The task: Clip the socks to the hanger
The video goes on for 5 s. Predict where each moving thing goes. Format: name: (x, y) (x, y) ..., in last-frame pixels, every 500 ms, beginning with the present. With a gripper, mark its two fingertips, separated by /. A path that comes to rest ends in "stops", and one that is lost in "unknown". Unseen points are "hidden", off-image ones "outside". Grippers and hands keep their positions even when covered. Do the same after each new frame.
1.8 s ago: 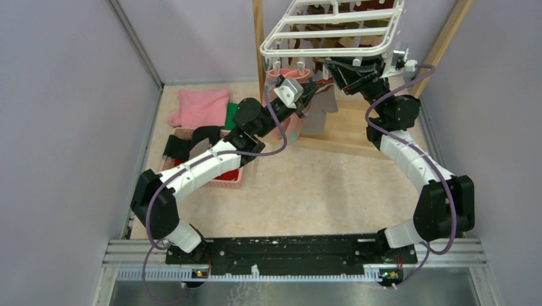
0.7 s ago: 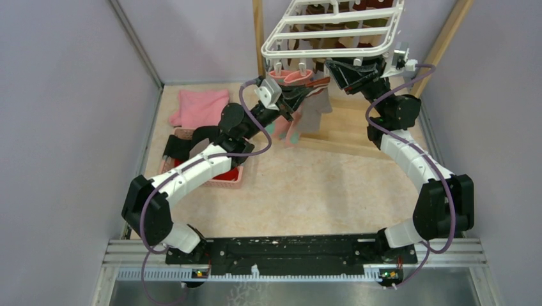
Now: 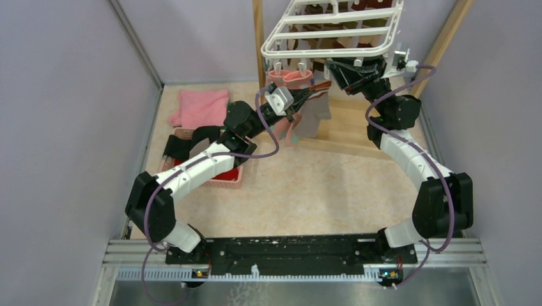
robot's left gripper: (314, 89)/(314, 89) (319, 88)/(319, 88) (318, 87)/(318, 87) (320, 84)/(320, 84) (323, 83)/(323, 83) (319, 83)/(319, 83) (320, 84)/(320, 84) (320, 81)/(320, 81) (319, 80)/(319, 80) (319, 78)/(319, 78) (314, 79)/(314, 79)

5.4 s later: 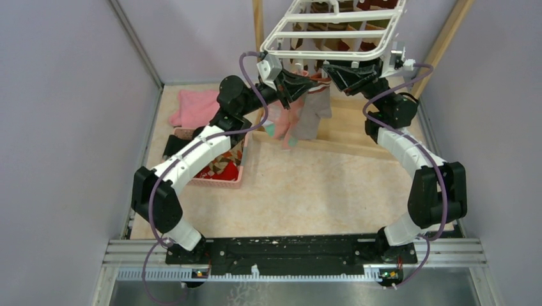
grey sock with red-striped cuff: (313, 107) (313, 106) (315, 105) (317, 102) (321, 100) stops
robot's left gripper: (316, 80)/(316, 80) (317, 79)/(317, 79) (317, 78)/(317, 78) (316, 77)/(316, 77) (313, 72)/(319, 83) (299, 83)/(308, 103) (273, 122)/(286, 145) (245, 134)/(264, 145) (211, 131)/(234, 141) (197, 140)/(216, 149) (202, 154)/(204, 155)
robot's right gripper: (324, 63)/(325, 59) (324, 63)/(325, 59) (323, 64)/(325, 58) (322, 70)/(328, 53) (325, 84)/(335, 61) (328, 102)/(339, 81) (331, 129)/(346, 112) (329, 153)/(345, 139) (326, 155)/(340, 142) (323, 155)/(338, 142) (321, 156)/(335, 144)

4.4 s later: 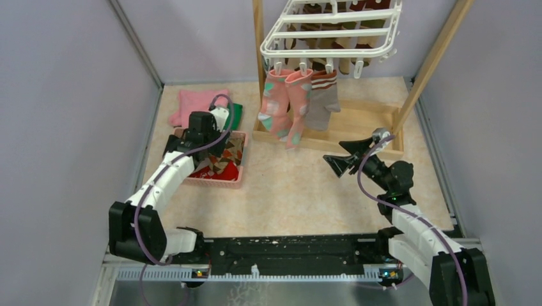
grey sock with red-striped cuff: (199, 157) (199, 158) (202, 157) (225, 159) (267, 180) (289, 176) (290, 183) (294, 182) (298, 180) stops
robot's left gripper: (197, 138)/(218, 147) (200, 152)/(207, 155) (202, 144)/(202, 144) (223, 138)/(223, 138) (270, 167)/(270, 167) (290, 168)/(290, 168) (292, 169)/(292, 169) (293, 171)/(293, 171) (291, 171)/(291, 176) (268, 150)/(277, 176) (287, 155)/(296, 179)
robot's right gripper: (324, 155)/(339, 142) (321, 156)/(336, 144) (320, 156)/(335, 144) (318, 161)/(331, 146) (308, 177)/(315, 155) (305, 181)/(312, 155) (304, 172)/(309, 156) (305, 164)/(305, 163) (305, 164)/(306, 164) (303, 158)/(303, 157) (302, 158)/(302, 157)

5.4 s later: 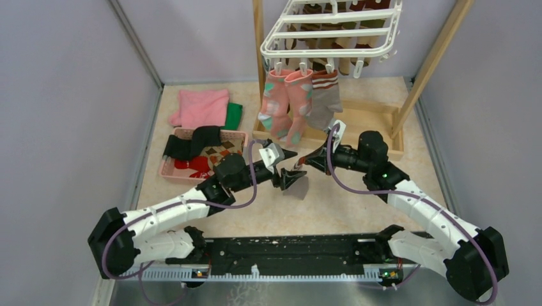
grey sock with red-striped cuff: (296, 180) (296, 180) (288, 180) (284, 183) (289, 181) (290, 182) (287, 177) (301, 174) stops
robot's left gripper: (297, 154)/(306, 171) (301, 159)/(303, 162) (292, 160)/(292, 160) (289, 169)/(289, 169) (293, 167)/(293, 167) (293, 163)/(293, 163) (293, 160)/(293, 160) (283, 151)/(294, 179) (290, 152)/(299, 175) (297, 157)/(301, 168) (301, 161)/(301, 161)
robot's right gripper: (302, 159)/(303, 159) (302, 160)/(302, 159) (300, 164)/(306, 150) (297, 176)/(302, 152) (294, 173)/(297, 154) (295, 165)/(297, 158) (294, 161)/(295, 159) (301, 156)/(302, 155) (302, 159)/(303, 157) stops

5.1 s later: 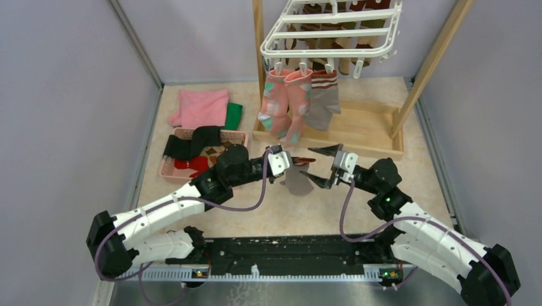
grey sock with red-striped cuff: (299, 177) (298, 178) (302, 181) (303, 182) (304, 182) (304, 182) (308, 179) (320, 158) (335, 125) (342, 114) (346, 111)
robot's left gripper: (300, 160)/(300, 160) (297, 162)/(297, 162) (300, 166)/(300, 166) (300, 165)/(300, 165) (301, 165)/(301, 165) (301, 165)/(301, 165) (302, 164)/(302, 164) (324, 135)/(324, 135) (329, 98)/(329, 98) (341, 87)/(341, 87) (345, 82)/(345, 82)
robot's right gripper: (300, 170)/(307, 149) (333, 135)/(354, 114) (356, 84)/(372, 66) (356, 68)/(365, 56) (355, 63)/(361, 53) (356, 60)/(360, 50) (357, 57)/(358, 55) stops

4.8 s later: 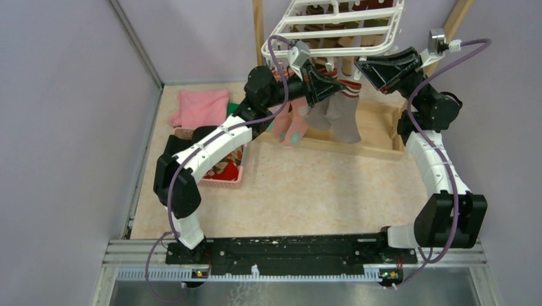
robot's left gripper: (344, 84)/(344, 84) (348, 81)/(348, 81) (348, 78)/(348, 78) (349, 77)/(349, 77) (349, 75)/(349, 75) (350, 75)/(350, 75) (348, 79)/(348, 79) (343, 75)/(347, 82) (326, 88)/(333, 102) (298, 120)/(308, 147) (275, 146)/(288, 166)
robot's right gripper: (357, 60)/(357, 58) (357, 61)/(357, 58) (357, 61)/(357, 58) (357, 61)/(357, 59) (356, 61)/(357, 59) (356, 65)/(357, 56) (358, 68)/(359, 54) (358, 71)/(361, 57) (360, 84)/(365, 69) (359, 106)/(370, 91) (356, 134)/(370, 121)

